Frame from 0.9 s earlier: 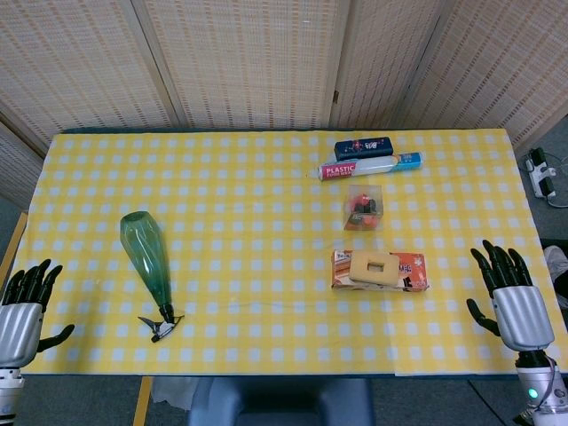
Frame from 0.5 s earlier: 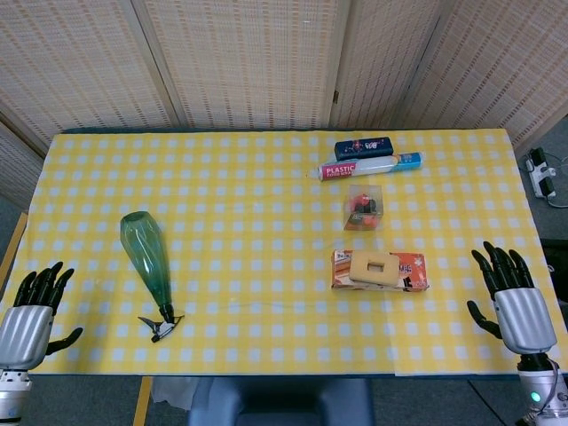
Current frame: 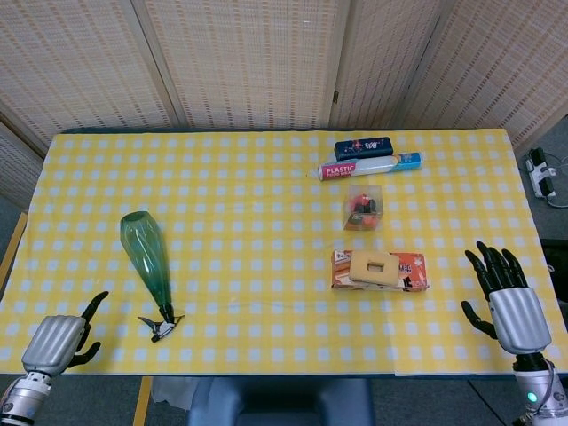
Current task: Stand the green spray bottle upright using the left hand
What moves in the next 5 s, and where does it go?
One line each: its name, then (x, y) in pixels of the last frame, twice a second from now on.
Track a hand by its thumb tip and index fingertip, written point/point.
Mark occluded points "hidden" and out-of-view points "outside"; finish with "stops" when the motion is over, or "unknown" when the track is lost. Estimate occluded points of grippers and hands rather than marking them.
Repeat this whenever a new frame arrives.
green spray bottle: (149, 265) (149, 265) (150, 265) (156, 259) (165, 248) (166, 246) (166, 246) (166, 245) (166, 242) (163, 236) (166, 228)
left robot hand: (98, 343)/(107, 293) (119, 323)/(126, 297) (140, 310)/(146, 299) (166, 300)/(172, 292) (191, 278)/(199, 263) (169, 278)/(178, 248) (162, 274)/(170, 244) (176, 268)/(186, 237) (184, 265)/(195, 235) (185, 259)/(195, 229) (181, 249)/(186, 221)
right robot hand: (463, 302)/(466, 251) (466, 300)/(470, 249) (473, 299)/(479, 247) (487, 299)/(497, 246) (493, 299)/(504, 246) (480, 305)/(487, 252) (471, 308)/(474, 255) (475, 306)/(479, 254) (483, 306)/(489, 253) (483, 307)/(488, 254) (477, 309)/(480, 256)

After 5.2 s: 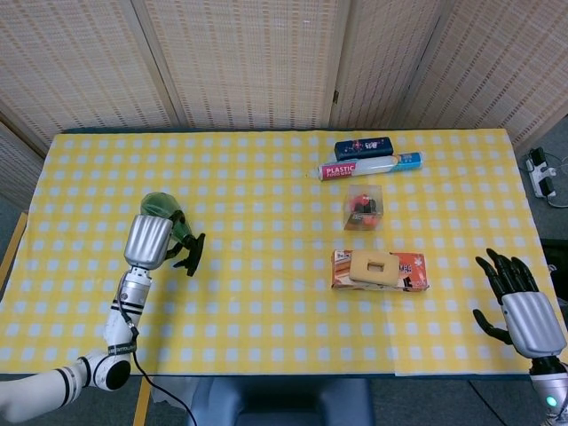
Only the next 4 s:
green spray bottle: (169, 225) (155, 219) (129, 244) (129, 256) (132, 256) (132, 255) stops
left robot hand: (180, 245)/(183, 218) (150, 237)/(144, 211) (122, 251)/(115, 226) (122, 259)/(115, 233) (123, 257)/(116, 234) (123, 258)/(117, 231) (118, 257)/(109, 215) (94, 266)/(76, 209) (58, 302)/(34, 240)
right robot hand: (475, 310)/(477, 257) (468, 312)/(468, 260) (463, 312)/(461, 261) (463, 310)/(461, 259) (464, 310)/(462, 258) (464, 311)/(462, 259) stops

